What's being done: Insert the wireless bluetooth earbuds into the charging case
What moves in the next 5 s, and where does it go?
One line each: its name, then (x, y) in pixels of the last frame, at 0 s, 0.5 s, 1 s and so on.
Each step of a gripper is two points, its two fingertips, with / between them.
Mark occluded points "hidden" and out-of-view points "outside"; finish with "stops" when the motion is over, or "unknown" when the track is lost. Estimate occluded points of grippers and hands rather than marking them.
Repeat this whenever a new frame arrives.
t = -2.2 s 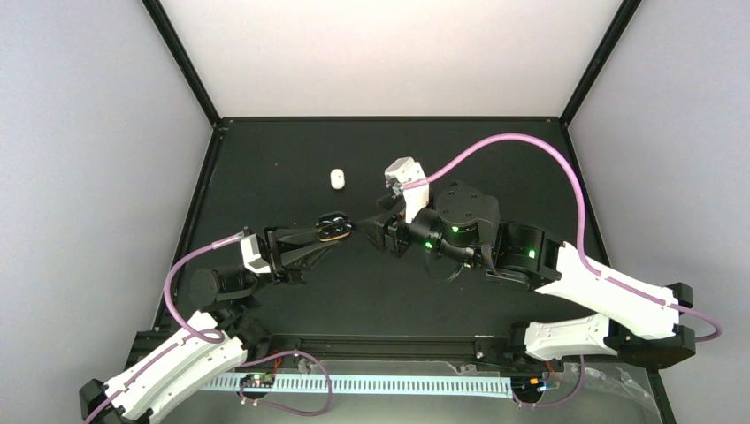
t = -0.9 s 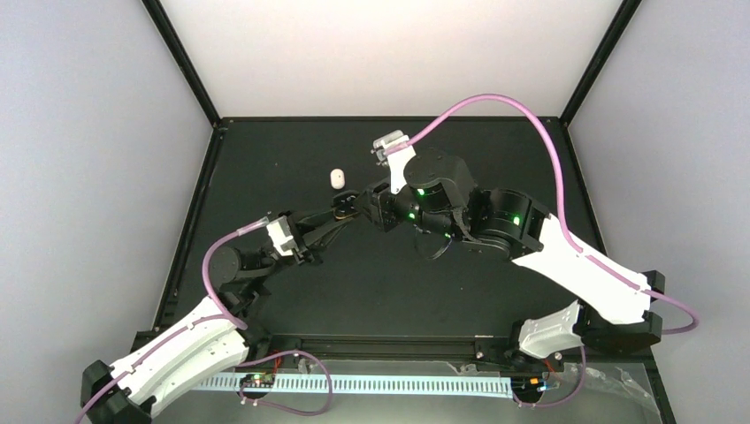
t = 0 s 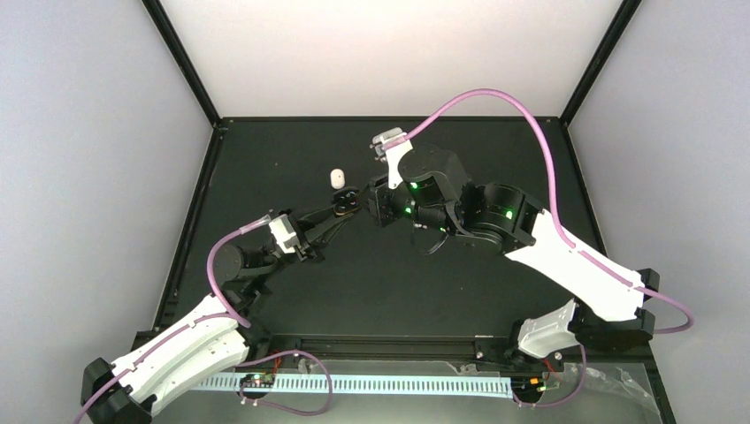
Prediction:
black charging case: (346, 201) (348, 200) (351, 194) (353, 184) (355, 174) (357, 169) (357, 169) (354, 195) (355, 222) (359, 232) (368, 216)
left gripper: (343, 205)/(353, 214) (346, 204)/(355, 213) (348, 197)/(357, 207) (350, 187)/(359, 197) (351, 177)/(361, 186) (354, 172)/(364, 182) (353, 172)/(364, 182) (351, 200)/(360, 210) (353, 223)/(360, 234) (358, 229)/(363, 241) (367, 215)/(372, 225)
right gripper: (357, 200)/(357, 196) (360, 198)/(360, 193) (363, 194)/(363, 190) (364, 188)/(364, 184) (364, 180)/(364, 175) (362, 177)/(362, 172) (360, 182)/(360, 177) (377, 185)/(378, 181) (377, 204)/(377, 199) (369, 225)/(369, 220) (405, 227)/(407, 223)

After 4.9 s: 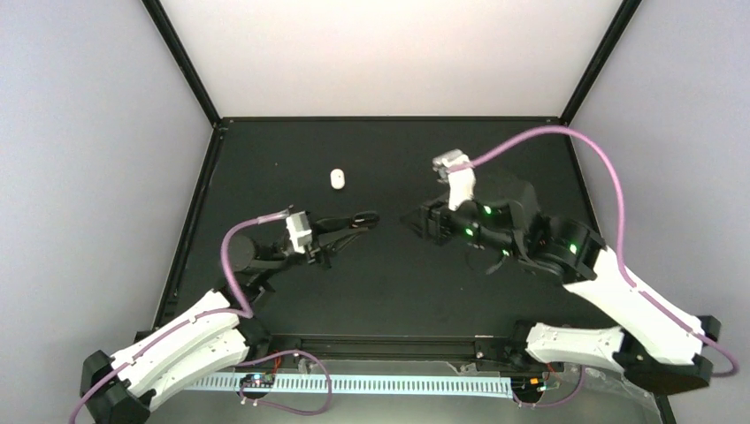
black charging case: (364, 219) (381, 205) (379, 209) (377, 214) stops
white charging case: (337, 179) (337, 179) (337, 179) (337, 179) (337, 179) (337, 180) (335, 180) (335, 181) (368, 198) (375, 204) (376, 202)
left gripper: (363, 218)/(369, 228) (384, 202)/(384, 211) (365, 186)/(368, 200) (345, 171)/(351, 189) (335, 150)/(340, 172) (338, 158)/(345, 173) (329, 175)/(345, 176) (327, 178)/(343, 178) (368, 194)/(374, 197) (375, 198)/(379, 206) (374, 194)/(377, 210)
right gripper: (400, 220)/(401, 217) (429, 253)/(431, 249) (429, 249)/(431, 245) (429, 244)/(431, 241) (429, 241)/(432, 238) (431, 241)/(433, 237) (432, 239)/(435, 235) (430, 238)/(438, 231) (419, 241)/(442, 227) (414, 239)/(425, 221) (409, 234)/(404, 216)

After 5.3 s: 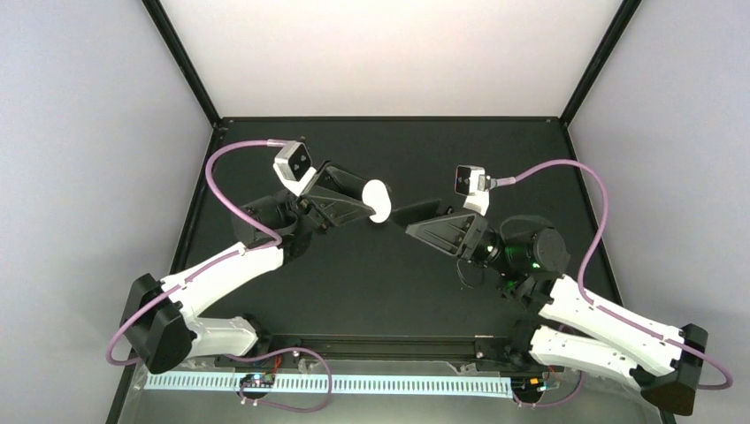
white charging case: (376, 200) (381, 195) (387, 190) (391, 187) (398, 188) (412, 198) (422, 234) (419, 253) (415, 248) (418, 242) (420, 239)
left gripper: (374, 191)/(375, 212) (379, 185)/(382, 208) (384, 180)/(388, 204) (389, 176)/(393, 202) (395, 173)/(395, 208) (406, 169)/(393, 230) (400, 202)/(393, 252) (409, 234)/(402, 268) (409, 240)/(408, 262) (409, 237)/(410, 256) (410, 234)/(414, 254)
right gripper: (405, 231)/(390, 213) (402, 218)/(392, 203) (398, 205)/(394, 193) (396, 196)/(396, 186) (404, 196)/(405, 187) (418, 204)/(421, 194) (424, 242)/(431, 228) (418, 261)/(427, 246) (414, 256)/(423, 241) (418, 251)/(426, 237) (418, 248)/(428, 235)

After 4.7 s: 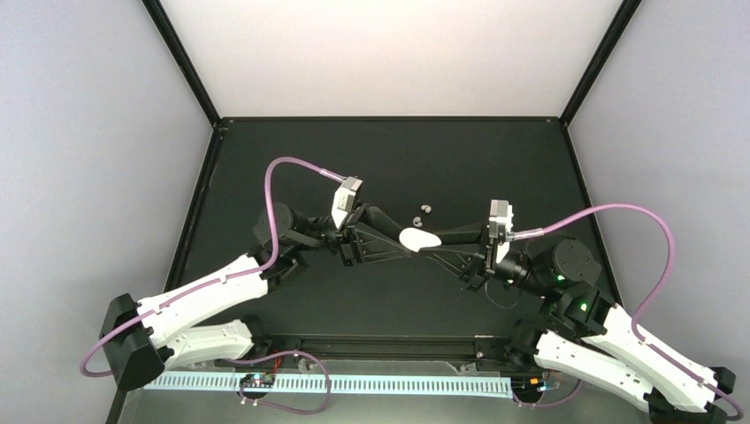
white charging case: (420, 240) (419, 239) (417, 239) (416, 242) (414, 244) (412, 245) (414, 244) (416, 248) (410, 253) (408, 253) (396, 255)
left gripper: (409, 235)/(411, 254) (410, 234)/(416, 254) (410, 234)/(418, 252) (408, 237)/(414, 253) (406, 238)/(412, 255) (405, 238)/(410, 255) (407, 237)/(411, 253) (406, 239)/(412, 255) (403, 244)/(407, 260) (401, 246)/(405, 260) (389, 250)/(393, 265)

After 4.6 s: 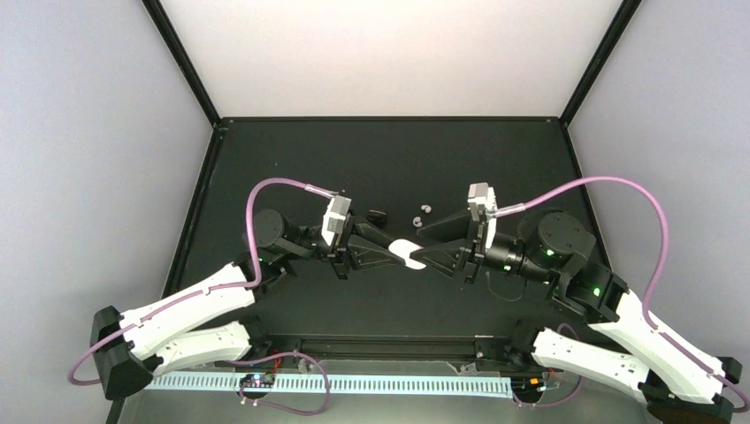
white charging case: (408, 253) (394, 256) (378, 259) (352, 265) (354, 266) (358, 266) (360, 266) stops
left gripper: (401, 246)/(404, 260) (387, 250)/(391, 265) (372, 256)/(376, 270) (347, 263)/(351, 275) (349, 265)/(353, 278) (352, 265)/(356, 278) (354, 265)/(359, 278) stops
right gripper: (409, 254)/(416, 232) (413, 247)/(423, 225) (416, 242)/(428, 221) (414, 245)/(421, 231) (406, 229)/(410, 214) (408, 227)/(411, 214) (409, 226)/(412, 214) (412, 226)/(414, 215) (415, 225)/(416, 217) (417, 226)/(418, 218) (429, 230)/(431, 222)

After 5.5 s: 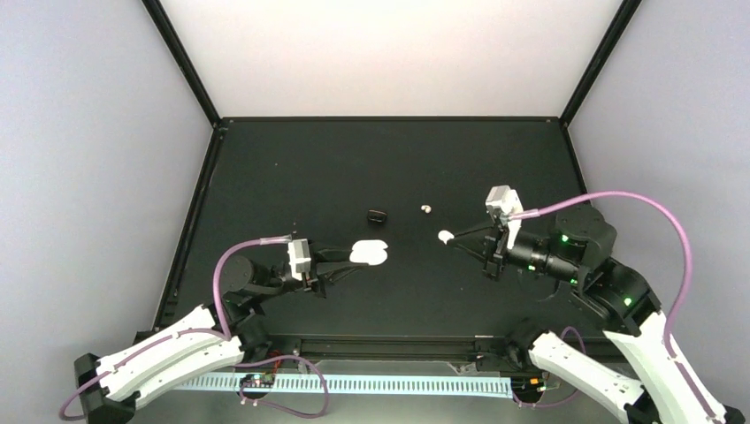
white charging case: (369, 252) (377, 252) (372, 263) (373, 272) stops
white earbud: (445, 237) (410, 263) (388, 268) (391, 272) (395, 276) (392, 275) (389, 273) stops
left gripper: (363, 253)/(368, 265) (373, 251)/(377, 264) (367, 261)/(368, 276) (368, 270)/(368, 284) (374, 269)/(374, 285) stops
right gripper: (448, 241)/(450, 235) (413, 267)/(415, 261) (391, 270)/(392, 264) (393, 275)/(395, 269) stops

